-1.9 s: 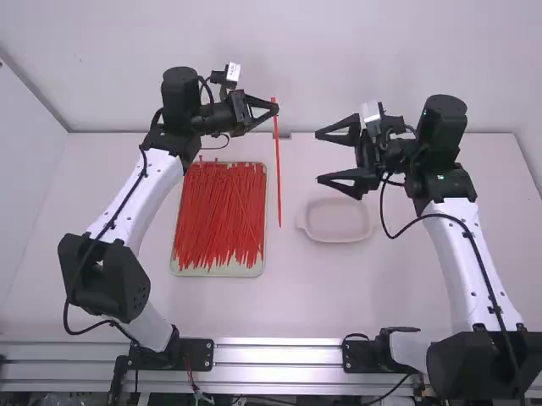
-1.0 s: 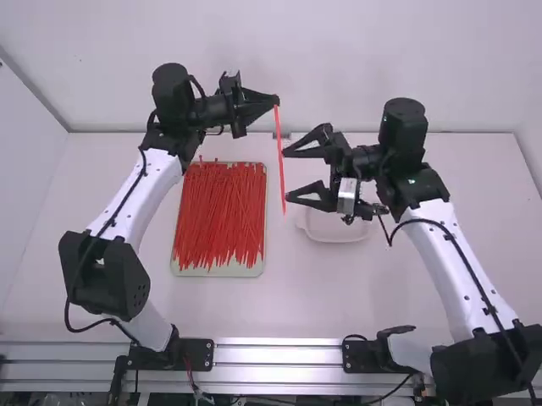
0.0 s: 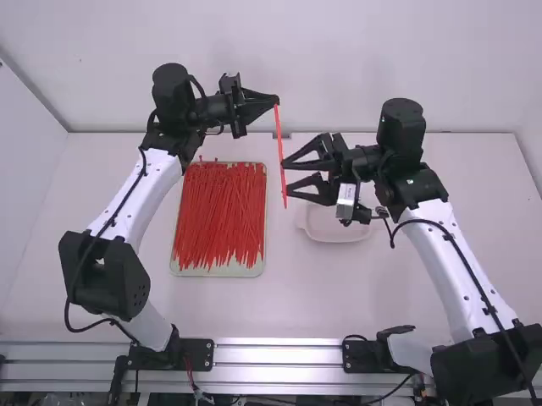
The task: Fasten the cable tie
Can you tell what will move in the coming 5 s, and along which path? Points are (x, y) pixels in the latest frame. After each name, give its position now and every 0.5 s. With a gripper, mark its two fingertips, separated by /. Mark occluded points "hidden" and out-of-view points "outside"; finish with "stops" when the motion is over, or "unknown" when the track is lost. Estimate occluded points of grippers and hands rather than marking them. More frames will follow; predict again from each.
red cable tie: (280, 156) (283, 158) (283, 156) (283, 156) (282, 146) (283, 137) (284, 128) (283, 125) stops
robot's left gripper: (278, 99)/(278, 99) (279, 104)/(279, 104) (280, 105)/(280, 105) (280, 105)/(280, 105) (280, 107)/(280, 107) (280, 119)/(280, 119) (282, 115)/(282, 115) (282, 100)/(282, 100) stops
robot's right gripper: (284, 192)/(283, 168) (284, 182)/(284, 178) (284, 180)/(284, 180) (284, 181)/(284, 181) (284, 181)/(284, 181) (282, 177)/(282, 177) (281, 139)/(281, 139) (280, 147)/(280, 147) (282, 146)/(282, 146) (281, 137)/(281, 137) (277, 134)/(277, 134)

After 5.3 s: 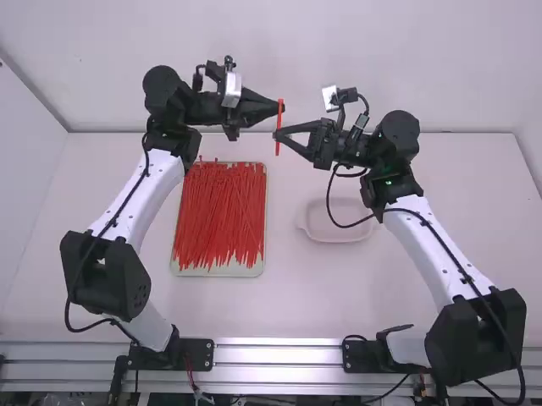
red cable tie: (279, 127) (279, 128) (279, 128) (280, 127) (285, 126) (285, 128) (289, 129) (293, 136) (297, 145) stops
robot's left gripper: (284, 108)/(284, 108) (284, 108)/(284, 108) (284, 108)/(284, 108) (284, 109)/(284, 109) (291, 114)/(291, 114) (291, 117)/(291, 117) (294, 122)/(294, 122) (296, 124)/(296, 124) (302, 139)/(302, 139) (304, 134)/(304, 134) (304, 134)/(304, 134)
robot's right gripper: (277, 133)/(277, 133) (276, 134)/(276, 134) (276, 134)/(276, 134) (278, 129)/(278, 129) (284, 123)/(284, 123) (286, 122)/(286, 122) (289, 122)/(289, 122) (295, 126)/(295, 122) (309, 113)/(309, 110) (304, 116)/(303, 114) (298, 118)/(298, 118)

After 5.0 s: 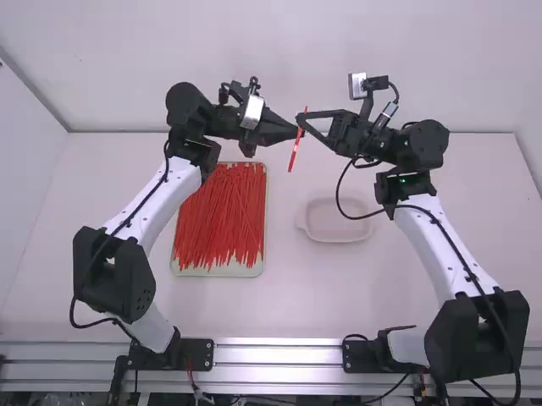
red cable tie: (297, 141) (298, 149) (300, 158) (299, 161) (293, 143) (287, 126) (291, 103) (311, 114) (304, 104) (324, 119) (344, 134)
robot's left gripper: (304, 134)/(304, 134) (304, 137)/(304, 137) (301, 167)/(301, 167) (295, 197)/(295, 197) (295, 193)/(295, 193) (283, 170)/(283, 170) (287, 146)/(287, 146) (303, 159)/(303, 159) (298, 157)/(298, 157) (296, 134)/(292, 156) (280, 155)/(284, 162)
robot's right gripper: (298, 118)/(298, 118) (298, 120)/(298, 120) (306, 121)/(306, 121) (310, 119)/(310, 119) (323, 109)/(323, 108) (328, 121)/(327, 121) (298, 138)/(296, 135) (287, 138)/(286, 136) (287, 137)/(287, 137) (300, 135)/(300, 135) (326, 155)/(326, 155)

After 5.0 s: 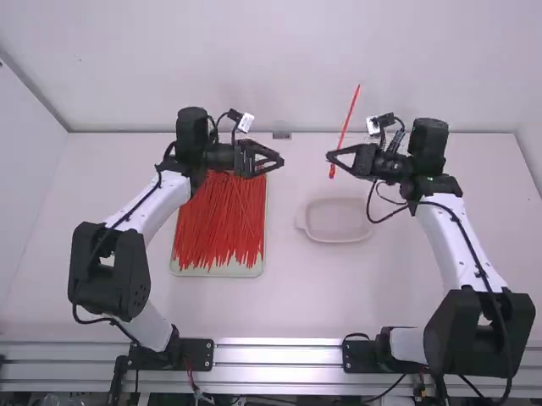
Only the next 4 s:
red cable tie: (344, 134) (345, 170) (342, 196) (338, 216) stops
robot's left gripper: (280, 155)/(284, 162) (265, 184)/(276, 189) (263, 183)/(275, 190) (263, 183)/(275, 190) (255, 185)/(270, 192) (247, 179)/(264, 187) (218, 173)/(236, 182) (197, 180)/(209, 185) (181, 213)/(182, 213)
robot's right gripper: (326, 155)/(326, 155) (331, 189)/(331, 189) (333, 212)/(333, 212) (318, 213)/(344, 219) (321, 204)/(350, 210) (332, 202)/(361, 208) (363, 204)/(387, 204) (383, 215)/(395, 215) (383, 240)/(383, 240)

